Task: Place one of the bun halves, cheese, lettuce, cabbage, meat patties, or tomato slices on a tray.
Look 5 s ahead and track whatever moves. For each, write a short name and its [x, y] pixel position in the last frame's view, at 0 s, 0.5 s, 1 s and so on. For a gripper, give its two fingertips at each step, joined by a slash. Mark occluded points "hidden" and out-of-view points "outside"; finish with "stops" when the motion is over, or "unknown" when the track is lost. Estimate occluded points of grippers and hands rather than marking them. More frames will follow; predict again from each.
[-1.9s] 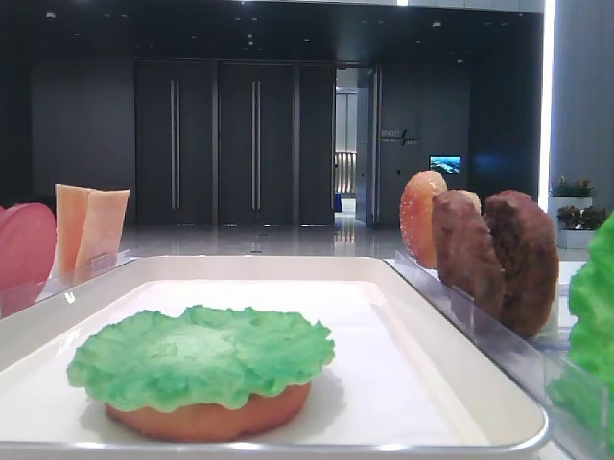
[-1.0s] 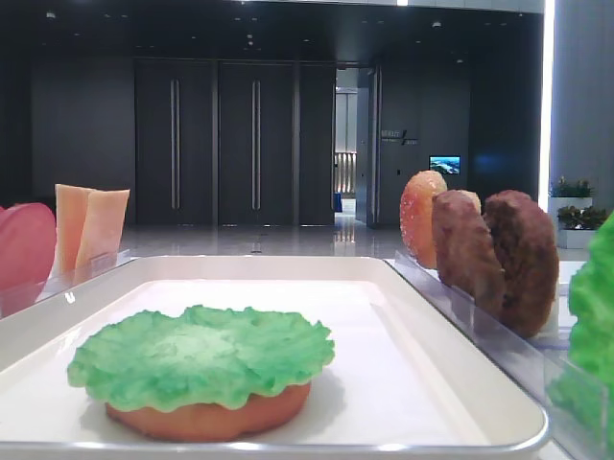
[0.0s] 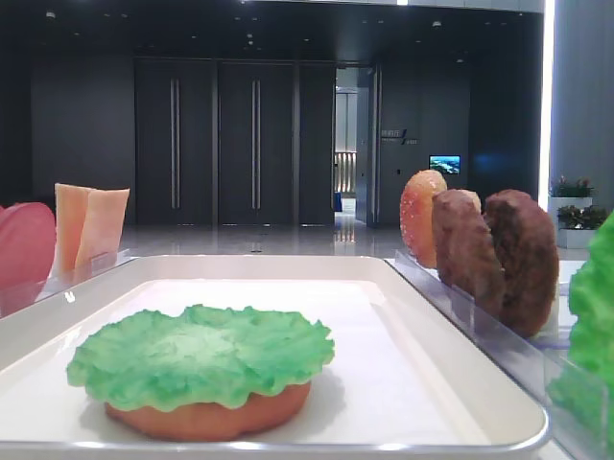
robot's left gripper: outside outside outside outside outside/[26, 138] outside/[75, 170] outside/[69, 207] outside/[71, 232] outside/[56, 248] outside/[16, 242] outside

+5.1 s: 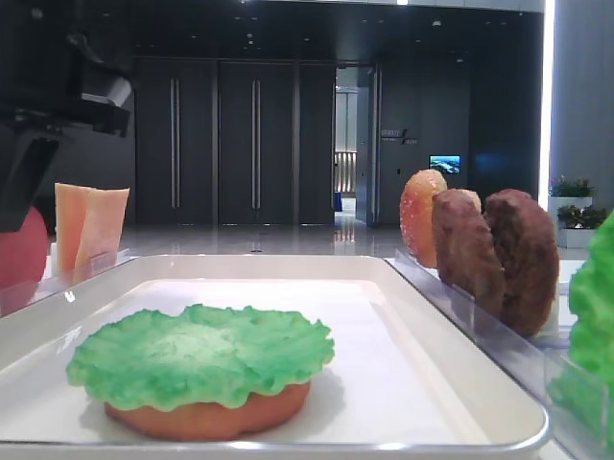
red tomato slice: [11, 261] [33, 225] [78, 182] [137, 139] [182, 174] [219, 218] [238, 250] [254, 277] [257, 296] [256, 294] [249, 293]
robot's left gripper: outside [19, 195]/[27, 196] [61, 146]/[70, 146] [105, 110]/[115, 105] [166, 146]/[177, 138] [187, 201]/[197, 192] [214, 225]/[224, 216] [229, 254]/[240, 244] [229, 277]/[239, 267] [223, 283]/[247, 260] [208, 285]/[252, 245]

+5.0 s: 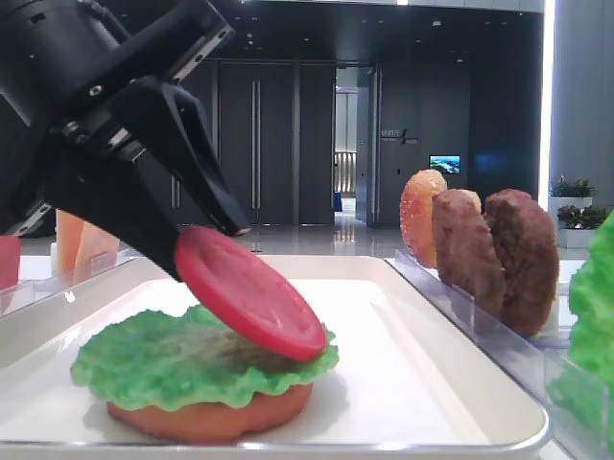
red tomato slice: [249, 293] [226, 340] stops
robot's left gripper: [208, 285]/[252, 245] [140, 286]/[199, 244] [6, 191]/[63, 170] outside/[13, 84] outside outside outside stops

